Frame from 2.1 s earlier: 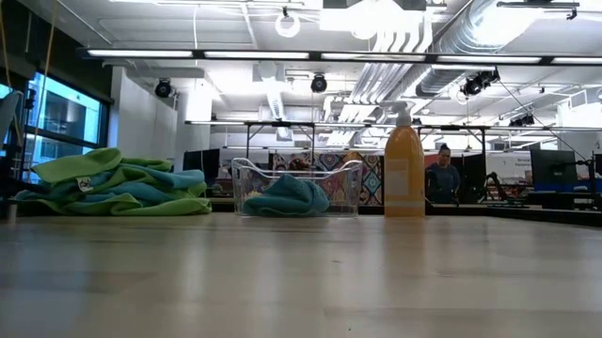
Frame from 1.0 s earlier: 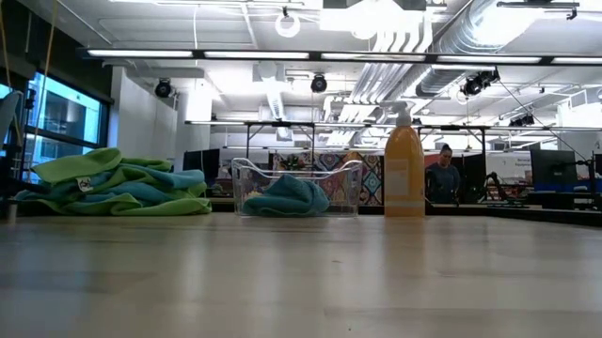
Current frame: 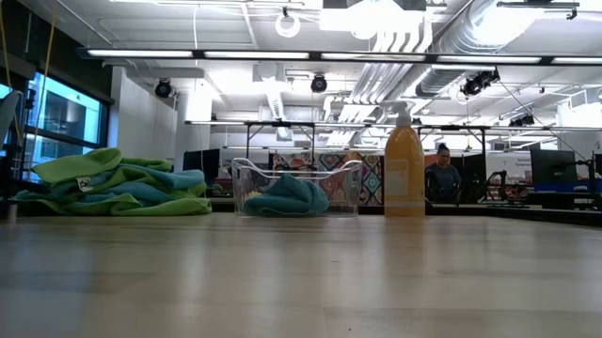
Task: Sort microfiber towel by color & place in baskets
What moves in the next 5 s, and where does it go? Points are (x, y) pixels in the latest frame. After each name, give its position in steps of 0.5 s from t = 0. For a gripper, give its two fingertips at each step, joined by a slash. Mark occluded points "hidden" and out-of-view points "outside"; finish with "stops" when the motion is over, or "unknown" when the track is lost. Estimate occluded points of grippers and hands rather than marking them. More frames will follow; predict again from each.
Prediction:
green microfiber towel: (102, 166) (102, 166) (102, 166) (102, 166) (102, 166) (102, 166) (102, 166) (103, 165) (130, 144) (167, 82) (197, 41)
robot's left gripper: outside outside outside (245, 32)/(252, 7) (246, 52)/(250, 32) (160, 110)/(170, 113) (149, 155)/(159, 161) (153, 163)/(155, 165) (167, 100)/(168, 100) outside outside
robot's right gripper: outside outside outside outside outside (385, 3)/(400, 15) (387, 8)/(399, 20) (387, 8)/(399, 20) (384, 6)/(396, 18) stops

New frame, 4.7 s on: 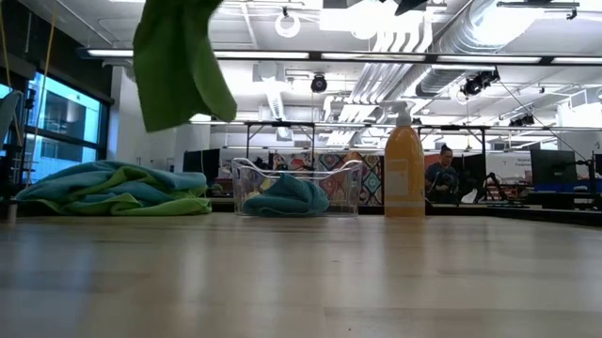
green microfiber towel: (179, 58) (209, 29) (112, 18) hidden hidden hidden hidden hidden hidden hidden hidden
robot's right gripper: (382, 4)/(396, 18) (381, 1)/(393, 16) outside/(387, 10) outside/(387, 9) outside/(385, 3) outside/(382, 0) outside outside outside/(375, 7) outside/(369, 15) outside/(369, 15)

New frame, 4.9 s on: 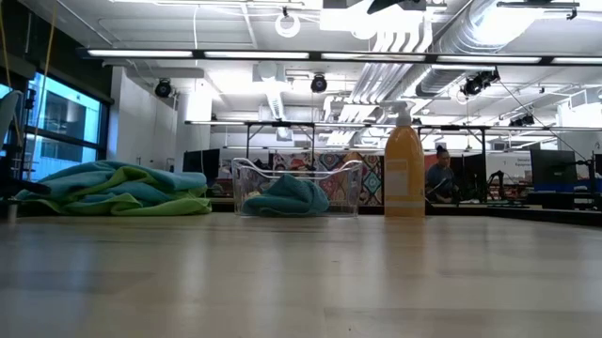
robot's left gripper: outside outside outside outside outside (231, 19)/(235, 6) (208, 36)/(209, 27) (207, 36)/(206, 27) (207, 36)/(207, 27) (206, 35)/(206, 24) (209, 28)/(208, 17)
robot's right gripper: outside/(369, 15) outside/(369, 15) outside/(368, 14) outside/(383, 18) outside/(398, 6) outside outside outside outside outside outside

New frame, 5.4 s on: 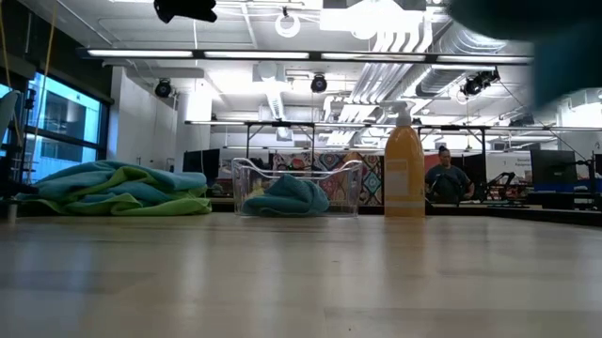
blue microfiber towel: (550, 28) (367, 99) (259, 105) (372, 92) (324, 91) (288, 140) (294, 178) (297, 192) (297, 195) (297, 193) (297, 190)
robot's left gripper: (215, 20)/(214, 8) outside outside outside outside outside outside outside outside outside outside
robot's right gripper: outside outside (273, 26)/(273, 26) (372, 36)/(372, 36) (329, 34)/(329, 34) (300, 108)/(300, 108) (300, 151)/(300, 151) (301, 190)/(301, 190) (296, 192)/(304, 195) (296, 168)/(319, 175) (306, 97)/(323, 107)

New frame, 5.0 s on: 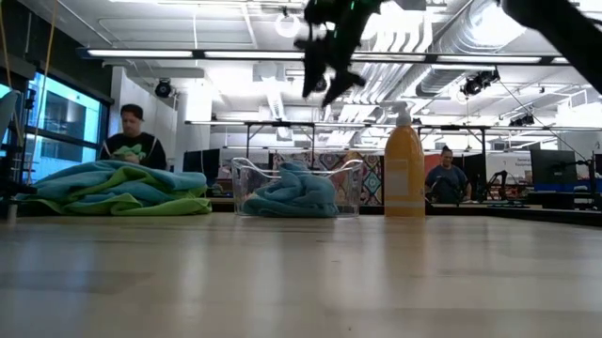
robot's left gripper: outside outside outside outside outside (208, 11)/(212, 1) (163, 113)/(171, 114) (146, 161)/(155, 164) (145, 165)/(153, 169) (146, 165)/(153, 170) (146, 172)/(151, 176)
robot's right gripper: (306, 97)/(323, 107) (340, 89)/(350, 97) (372, 18)/(375, 50) outside/(354, 13) outside/(354, 12) outside/(354, 11) outside/(354, 13) outside/(354, 18) outside/(356, 24) outside/(358, 29) outside/(358, 29)

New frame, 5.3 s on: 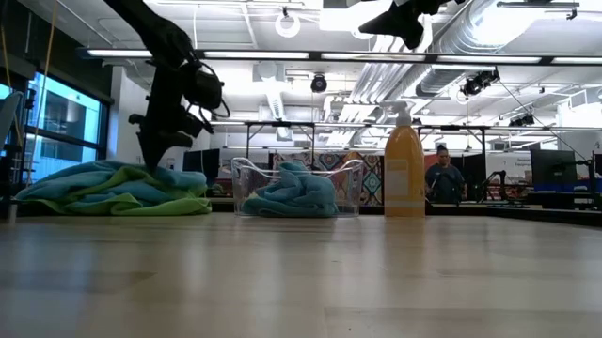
blue microfiber towel: (115, 177) (143, 139) (212, 59) (257, 53) (267, 91) (277, 129) (282, 161) (281, 178) (280, 187) stops
robot's left gripper: (150, 169)/(150, 169) (162, 100)/(162, 100) outside outside (308, 49)/(308, 49) (297, 102)/(297, 102) (283, 125)/(283, 125) (292, 173)/(292, 173) (292, 193)/(292, 193) (294, 193)/(301, 192) (290, 194)/(306, 190)
robot's right gripper: outside/(358, 29) (359, 1)/(358, 30) (359, 1)/(359, 31) outside outside outside outside/(387, 9) outside/(390, 17) stops

